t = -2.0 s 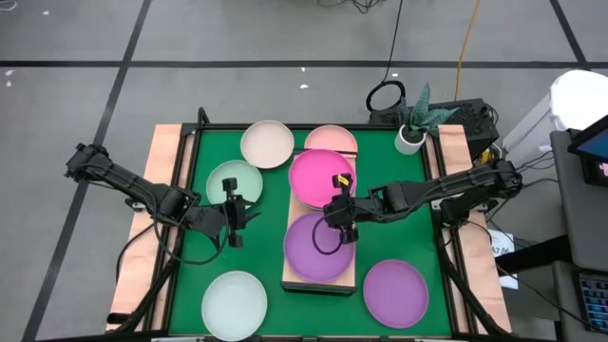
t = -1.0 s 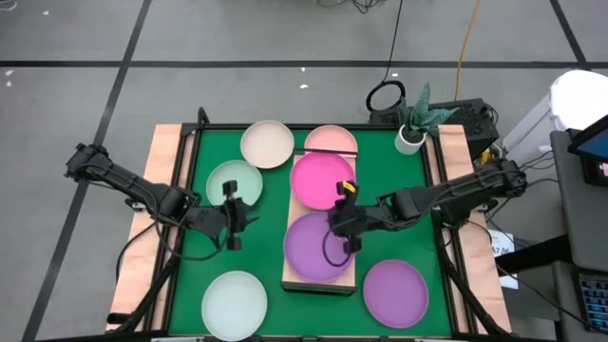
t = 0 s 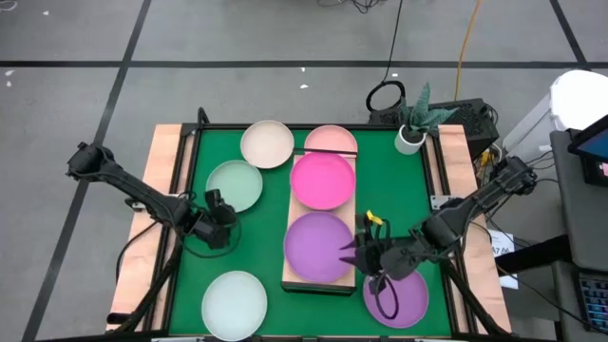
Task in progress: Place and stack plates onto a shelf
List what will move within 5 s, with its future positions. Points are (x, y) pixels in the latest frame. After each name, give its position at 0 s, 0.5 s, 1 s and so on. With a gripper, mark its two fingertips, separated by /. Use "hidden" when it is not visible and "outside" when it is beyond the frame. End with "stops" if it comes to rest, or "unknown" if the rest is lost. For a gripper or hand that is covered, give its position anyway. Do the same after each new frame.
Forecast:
mint green plate: (235, 185) (233, 185) (236, 182) (240, 179) (259, 190) (280, 205) (302, 223) (317, 235) (321, 239) (324, 244) (325, 245)
robot's left gripper: (233, 209)/(236, 224) (230, 207)/(232, 216) (236, 211)/(236, 212) (243, 208)/(243, 209) (251, 218)/(251, 218) (270, 241)/(270, 241) (286, 258)/(285, 259) (296, 262)/(295, 262) (298, 266)/(297, 267) (303, 259)/(297, 269) (298, 262)/(291, 275)
robot's right gripper: (339, 257)/(337, 249) (339, 257)/(337, 249) (338, 258)/(337, 250) (341, 257)/(340, 249) (352, 256)/(351, 248) (362, 263)/(361, 254) (367, 264)/(366, 256) stops

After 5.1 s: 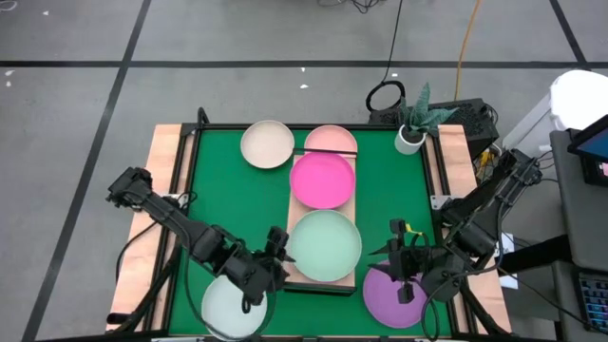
purple plate: (395, 294) (395, 294) (395, 294) (395, 294) (395, 294) (395, 294) (396, 292) (398, 284) (403, 257) (397, 224) (371, 190)
robot's left gripper: (295, 261)/(290, 274) (280, 260)/(276, 274) (276, 262)/(273, 276) (274, 262)/(271, 276) (274, 262)/(271, 276) (274, 262)/(271, 276) (274, 262)/(271, 276) (274, 262)/(271, 276) (272, 261)/(269, 274) (266, 268)/(263, 282) (260, 275)/(257, 289)
robot's right gripper: (367, 265)/(366, 256) (366, 271)/(366, 262) (375, 290)/(375, 281) (394, 314)/(394, 306) (402, 325)/(401, 317) (400, 334)/(398, 322) (402, 329)/(401, 320) (403, 320)/(403, 319) (400, 290)/(400, 290) (394, 261)/(394, 261) (378, 221)/(378, 221)

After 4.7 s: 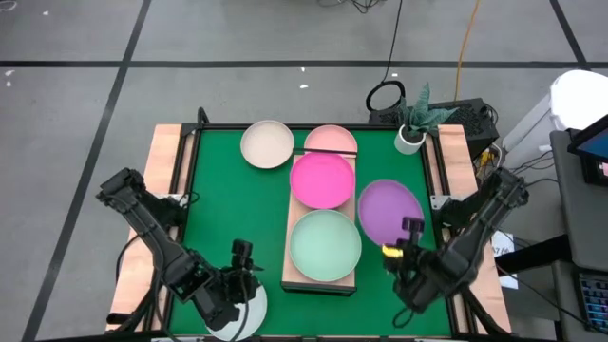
purple plate: (390, 213) (358, 175) (344, 173) (330, 172) (322, 174) (321, 180) stops
robot's left gripper: (264, 270)/(261, 284) (260, 275)/(258, 289) (261, 274)/(258, 289) (260, 274)/(258, 289) (260, 274)/(258, 289) (260, 274)/(258, 289) (256, 279)/(254, 294) (244, 304)/(241, 319) (232, 326)/(228, 340) (227, 336)/outside (225, 339)/outside
robot's right gripper: (389, 247)/(389, 247) (359, 208)/(359, 208) (335, 189)/(335, 189) (330, 195)/(330, 195) (327, 205)/(327, 204) (327, 212)/(326, 202) (333, 226)/(333, 213) (343, 264)/(343, 250) (349, 279)/(347, 266) stops

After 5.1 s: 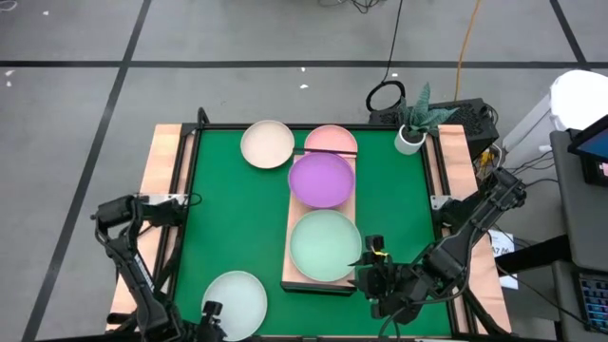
pale blue plate: (234, 305) (234, 302) (234, 299) (235, 296) (247, 268) (276, 245) (309, 240) (323, 241) (325, 243) stops
robot's left gripper: (225, 338)/outside (223, 334)/outside (222, 333)/(219, 340) (223, 329)/(222, 330) (217, 307)/(217, 308) (257, 275)/(257, 275) (287, 266)/(287, 266) (298, 265)/(297, 266) (305, 263)/(300, 269) (297, 246)/(292, 256) (288, 208)/(285, 218)
robot's right gripper: (348, 280)/(347, 266) (349, 283)/(348, 269) (349, 283)/(349, 269) (350, 283)/(349, 269) (352, 277)/(351, 263) (355, 268)/(355, 255) (368, 252)/(369, 240) (374, 247)/(376, 234) (373, 246)/(375, 233) (370, 230)/(373, 218) (369, 204)/(371, 193)

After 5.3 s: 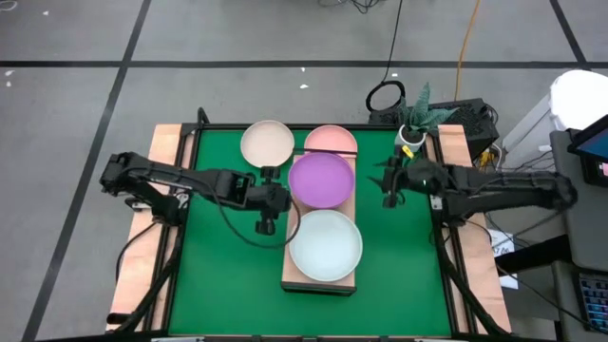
light pink plate: (331, 147) (331, 147) (331, 147) (331, 147) (334, 143) (347, 131) (350, 132) (344, 142) (337, 153) (329, 169) (324, 177)
robot's left gripper: (286, 196)/(285, 206) (279, 196)/(279, 206) (278, 196)/(278, 206) (280, 196)/(280, 206) (280, 196)/(280, 205) (280, 196)/(279, 205) (274, 194)/(273, 203) (270, 185)/(270, 194) (265, 178)/(265, 187) (250, 174)/(251, 182) (246, 176)/(247, 184)
robot's right gripper: (368, 176)/(370, 165) (363, 157)/(364, 147) (359, 162)/(358, 152) (353, 163)/(352, 155) (352, 162)/(352, 157) (353, 155)/(353, 155) (357, 144)/(357, 144) (360, 147)/(360, 147) (343, 184)/(343, 184) (336, 203)/(336, 203) (333, 210)/(333, 210)

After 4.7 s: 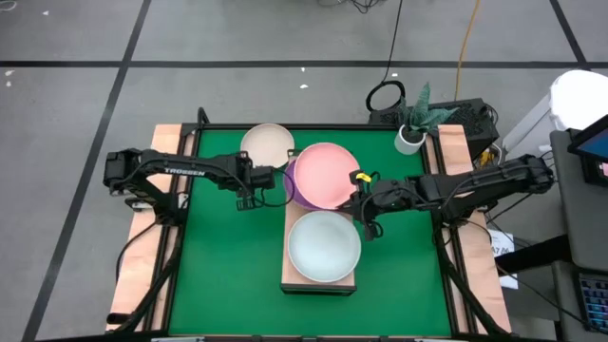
beige plate: (267, 147) (267, 147) (267, 147) (267, 147) (267, 147) (267, 147) (267, 147) (267, 147) (267, 147) (254, 134) (246, 122)
robot's left gripper: (246, 176)/(247, 184) (246, 174)/(248, 183) (238, 162)/(241, 170) (243, 162)/(245, 170) (243, 158)/(246, 166) (236, 155)/(239, 163) (254, 167)/(253, 175) (257, 160)/(256, 173) (251, 163)/(250, 170) (250, 160)/(250, 161) (245, 152)/(245, 153)
robot's right gripper: (334, 208)/(334, 208) (331, 210)/(331, 210) (328, 213)/(328, 213) (326, 209)/(325, 209) (326, 207)/(326, 202) (326, 213)/(325, 204) (335, 212)/(334, 203) (337, 212)/(337, 203) (337, 211)/(336, 203) (337, 208)/(337, 199) (350, 200)/(350, 191)

